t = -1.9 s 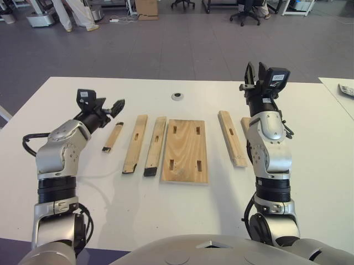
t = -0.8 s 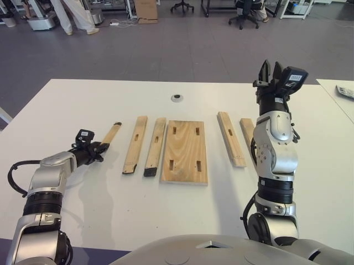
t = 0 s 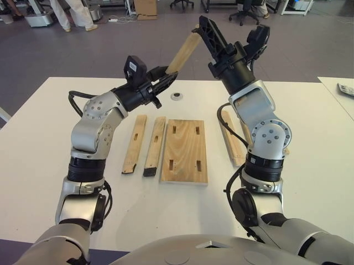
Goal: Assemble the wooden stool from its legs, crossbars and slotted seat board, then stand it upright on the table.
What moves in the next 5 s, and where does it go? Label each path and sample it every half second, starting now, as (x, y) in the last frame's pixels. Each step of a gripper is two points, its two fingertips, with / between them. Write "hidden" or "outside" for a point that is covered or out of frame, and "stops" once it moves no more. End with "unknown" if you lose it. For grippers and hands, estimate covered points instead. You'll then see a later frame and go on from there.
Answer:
short wooden crossbar: (181, 57) (187, 56) (199, 60) (216, 85) (234, 110) (239, 120) (230, 125) (226, 129) (232, 128) stops
slotted wooden leg: (232, 139) (232, 139) (232, 139) (232, 139) (232, 139) (232, 140) (228, 146) stops
left gripper: (169, 67)/(178, 72) (173, 66)/(181, 72) (182, 70)/(190, 78) (163, 76)/(173, 84) (144, 83)/(157, 90) (137, 86)/(152, 93) (137, 89)/(151, 96) (136, 91)/(151, 97) (138, 92)/(152, 98) (134, 99)/(149, 104) (135, 97)/(150, 102)
right gripper: (200, 17)/(197, 28) (214, 13)/(219, 17) (201, 26)/(210, 31) (219, 59)/(228, 63) (237, 92)/(245, 94) (241, 106)/(249, 107) (229, 113)/(238, 113) (223, 117)/(233, 117) (224, 139)/(239, 136) (220, 152)/(239, 149) (226, 157)/(239, 153)

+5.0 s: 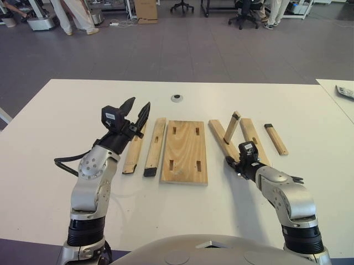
short wooden crossbar: (232, 128) (233, 55) (228, 18) (213, 33) (198, 48) (184, 85) (179, 125) (185, 139) (182, 136) (184, 138) (190, 143)
slotted wooden leg: (227, 147) (208, 82) (191, 48) (178, 62) (166, 75) (151, 100) (146, 128) (151, 139) (149, 137) (151, 138) (158, 141)
left gripper: (135, 97)/(150, 102) (142, 57)/(151, 65) (146, 34)/(151, 44) (146, 38)/(151, 44) (145, 43)/(151, 44) (144, 70)/(149, 76) (150, 104)/(151, 117) (157, 116)/(157, 132) (154, 116)/(153, 131) (158, 119)/(157, 133) (164, 129)/(167, 144)
right gripper: (226, 157)/(239, 153) (214, 106)/(226, 102) (205, 79)/(215, 74) (201, 86)/(208, 81) (196, 93)/(200, 89) (220, 88)/(224, 86) (246, 81)/(251, 81) (248, 82)/(253, 82) (247, 82)/(252, 82) (246, 83)/(251, 83) (248, 85)/(253, 85)

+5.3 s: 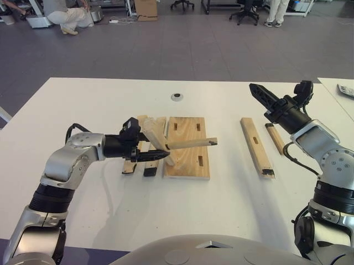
wooden leg with black tip: (155, 146) (155, 146) (155, 145) (156, 144) (167, 81) (186, 40) (205, 49) (210, 60) (223, 94) (235, 127) (238, 142)
slotted wooden leg: (135, 144) (136, 144) (132, 141) (130, 140) (125, 138) (121, 137) stops
slotted wooden seat board: (187, 147) (187, 147) (187, 147) (191, 152) stops
left gripper: (161, 138)/(170, 153) (143, 156)/(163, 170) (142, 152)/(161, 162) (142, 152)/(155, 157) (144, 103)/(156, 106) (149, 74)/(161, 78) (154, 85)/(164, 90) (145, 87)/(155, 90) (131, 101)/(142, 102) (117, 114)/(129, 114) (113, 119)/(124, 118)
right gripper: (250, 84)/(255, 84) (251, 83)/(256, 83) (246, 85)/(251, 85) (246, 86)/(251, 86) (252, 38)/(244, 50) (252, 1)/(232, 17) (241, 0)/(224, 10) (234, 19)/(228, 25) (237, 67)/(235, 64) (240, 114)/(242, 103) (239, 135)/(242, 121)

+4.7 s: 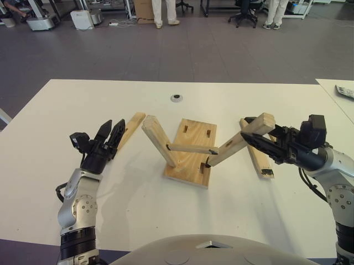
short wooden crossbar: (192, 149) (192, 147) (193, 144) (190, 137) (187, 131) (185, 129) (184, 128) (183, 127) (183, 126) (185, 126) (191, 128)
slotted wooden leg: (160, 141) (159, 140) (161, 137) (159, 131) (156, 125) (156, 126) (155, 128) (154, 127) (154, 127) (156, 127) (165, 129)
wooden leg with black tip: (241, 140) (236, 143) (230, 142) (223, 137) (217, 133) (214, 130) (212, 127) (211, 125) (212, 124) (214, 124) (219, 121)
slotted wooden seat board: (192, 153) (192, 152) (192, 148) (189, 144) (186, 140) (182, 137) (180, 137) (179, 136) (180, 135) (181, 135) (184, 135)
left gripper: (112, 120)/(123, 119) (113, 118)/(125, 117) (116, 117)/(127, 116) (119, 117)/(131, 117) (124, 117)/(135, 118) (127, 117)/(138, 118) (130, 117)/(140, 119) (132, 119)/(143, 121) (136, 122)/(146, 125) (140, 124)/(150, 128) (146, 125)/(157, 130)
right gripper: (241, 133)/(244, 118) (238, 136)/(241, 122) (229, 137)/(231, 122) (221, 133)/(223, 119) (215, 128)/(217, 115) (212, 129)/(213, 114) (211, 127)/(210, 113) (219, 111)/(222, 98) (244, 81)/(257, 66) (257, 62)/(276, 46) (222, 91)/(237, 72)

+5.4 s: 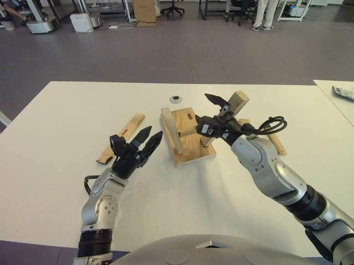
short wooden crossbar: (196, 129) (197, 128) (193, 129) (189, 134) (185, 140) (179, 139) (176, 145) (183, 139) (179, 139) (192, 132) (216, 120)
slotted wooden leg: (172, 130) (172, 129) (167, 129) (163, 137) (160, 145) (153, 145) (151, 154) (159, 147) (155, 147) (178, 144) (220, 139)
wooden leg with black tip: (224, 119) (225, 118) (221, 119) (215, 121) (209, 123) (204, 123) (199, 127) (205, 121) (202, 122) (206, 115) (218, 104)
slotted wooden seat board: (187, 136) (188, 135) (185, 135) (178, 142) (172, 148) (169, 146) (163, 153) (168, 149) (166, 148) (171, 147) (184, 146)
left gripper: (152, 126)/(163, 131) (142, 123)/(156, 126) (138, 108)/(161, 118) (159, 118)/(176, 134) (180, 128)/(191, 150) (131, 55)/(146, 81) (162, 150)/(173, 165) (173, 142)/(184, 157) (137, 107)/(151, 117) (124, 95)/(138, 104) (141, 117)/(151, 130)
right gripper: (195, 115)/(205, 94) (271, 12)/(304, 3) (237, 104)/(256, 78) (228, 106)/(247, 79) (219, 109)/(237, 81) (253, 45)/(283, 32) (195, 73)/(216, 67) (209, 41)/(228, 39) (208, 75)/(223, 69) (219, 80)/(231, 73) (231, 96)/(242, 87)

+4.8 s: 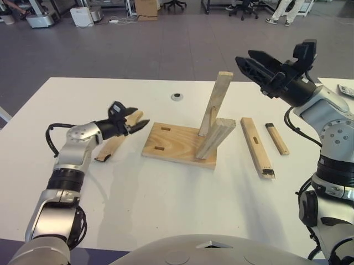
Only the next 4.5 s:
short wooden crossbar: (213, 120) (219, 121) (219, 126) (214, 119) (206, 110) (198, 110) (191, 110) stops
slotted wooden leg: (216, 139) (225, 139) (239, 138) (236, 127) (230, 110) (222, 107) (215, 105) stops
wooden leg with black tip: (216, 104) (221, 105) (208, 108) (198, 104) (184, 101) (175, 104) (167, 105) stops
slotted wooden seat board: (181, 145) (187, 147) (190, 160) (191, 159) stops
left gripper: (138, 109)/(149, 120) (147, 130)/(153, 146) (143, 151)/(146, 169) (142, 142)/(144, 161) (161, 155)/(165, 175) (172, 173)/(176, 195) (180, 184)/(182, 208) (158, 163)/(164, 181) (124, 129)/(137, 136) (97, 102)/(115, 100)
right gripper: (236, 57)/(248, 51) (224, 155)/(235, 140) (229, 164)/(237, 148) (230, 162)/(239, 147) (221, 141)/(235, 130) (217, 134)/(230, 124) (216, 132)/(228, 121) (232, 132)/(245, 124) (253, 136)/(265, 132) (270, 139)/(282, 139)

